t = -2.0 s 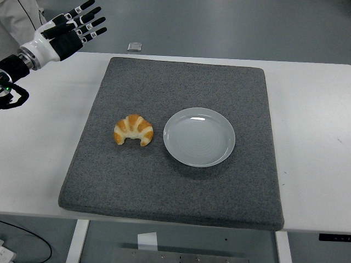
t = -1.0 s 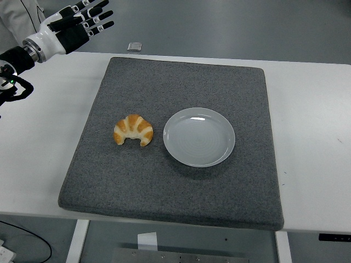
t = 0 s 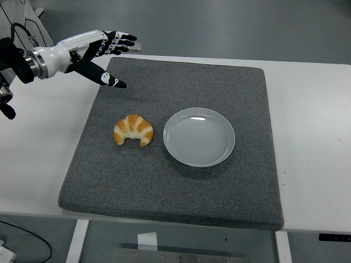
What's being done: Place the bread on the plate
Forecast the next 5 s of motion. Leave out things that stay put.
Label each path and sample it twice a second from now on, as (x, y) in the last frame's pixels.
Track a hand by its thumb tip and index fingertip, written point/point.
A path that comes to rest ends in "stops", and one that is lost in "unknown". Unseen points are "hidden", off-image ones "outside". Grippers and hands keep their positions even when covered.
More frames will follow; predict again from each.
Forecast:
golden croissant: (133, 129) (133, 129) (133, 129) (133, 129) (133, 129) (133, 129) (134, 130) (131, 118) (131, 87) (134, 51) (151, 43)
black and white robot hand: (126, 86)/(137, 38) (126, 119)/(146, 76) (132, 140)/(155, 102) (137, 146)/(159, 111) (137, 146)/(158, 111) (138, 143)/(156, 118) (140, 141)/(153, 125) (137, 128)/(150, 115) (137, 97)/(152, 84) (141, 64)/(158, 49) (158, 56)/(176, 41)

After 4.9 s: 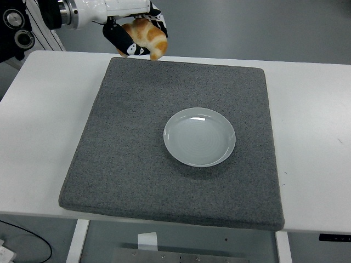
golden croissant: (143, 39) (182, 58) (188, 81) (192, 108) (196, 129) (197, 137) (195, 137) stops
black and white robot hand: (150, 52)/(167, 37) (188, 70)/(206, 57) (194, 92)/(211, 80) (197, 118)/(213, 107) (201, 138)/(216, 128) (202, 147)/(220, 133) (196, 145)/(223, 121) (194, 124)/(222, 89) (188, 82)/(206, 39) (159, 35)/(164, 7) (120, 7)/(120, 0)

